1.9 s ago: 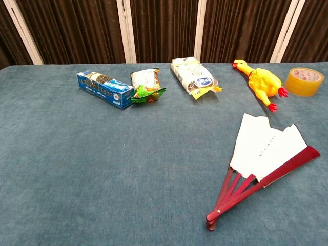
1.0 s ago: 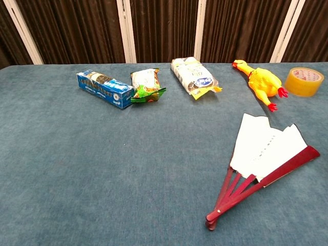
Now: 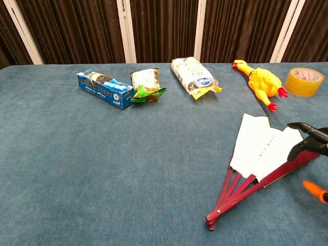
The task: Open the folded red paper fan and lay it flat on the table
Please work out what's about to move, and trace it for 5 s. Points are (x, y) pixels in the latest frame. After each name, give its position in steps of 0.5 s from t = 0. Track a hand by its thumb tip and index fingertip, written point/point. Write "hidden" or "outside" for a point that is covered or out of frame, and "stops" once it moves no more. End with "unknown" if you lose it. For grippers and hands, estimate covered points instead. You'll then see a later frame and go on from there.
red and white paper folding fan: (260, 161) (260, 161) (257, 162) (256, 161) (256, 162) (254, 163) (263, 150) (266, 125) (258, 89) (231, 53) (181, 46)
right robot hand: (303, 183)/(289, 160) (289, 184)/(271, 156) (280, 184)/(263, 157) (277, 175)/(266, 159) (274, 178)/(269, 167) (271, 179)/(268, 171) (278, 160)/(276, 152) (279, 118)/(278, 111) (259, 69)/(261, 62) (228, 28)/(230, 18) (188, 11)/(191, 0)

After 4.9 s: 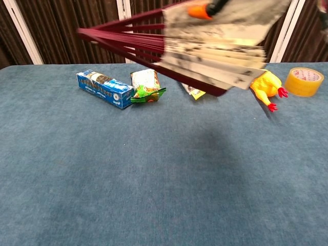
red and white paper folding fan: (195, 45) (126, 50) (79, 50) (89, 43) (109, 41) (116, 43) (120, 44) (116, 40) (121, 34) (135, 30) (155, 31)
left robot hand: outside outside (58, 137)/(64, 91) (63, 132)/(69, 90) (54, 125)/(61, 86) (59, 121)/(64, 81) (78, 118)/(82, 83) (85, 108)/(88, 87) (76, 91)/(71, 77) (67, 69)/(59, 57) (68, 56)/(61, 45)

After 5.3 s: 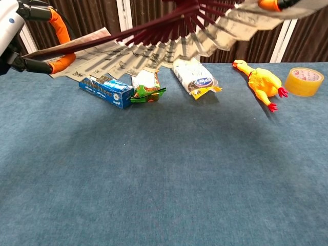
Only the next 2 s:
red and white paper folding fan: (173, 35) (198, 67) (215, 100) (214, 114) (214, 115)
left robot hand: (74, 56)/(68, 45) (80, 64)/(79, 31) (81, 68)/(83, 8) (77, 67)/(77, 1) outside
right robot hand: (258, 3)/(263, 0) (273, 45)/(274, 26) (293, 80)/(280, 46) (310, 91)/(280, 50) outside

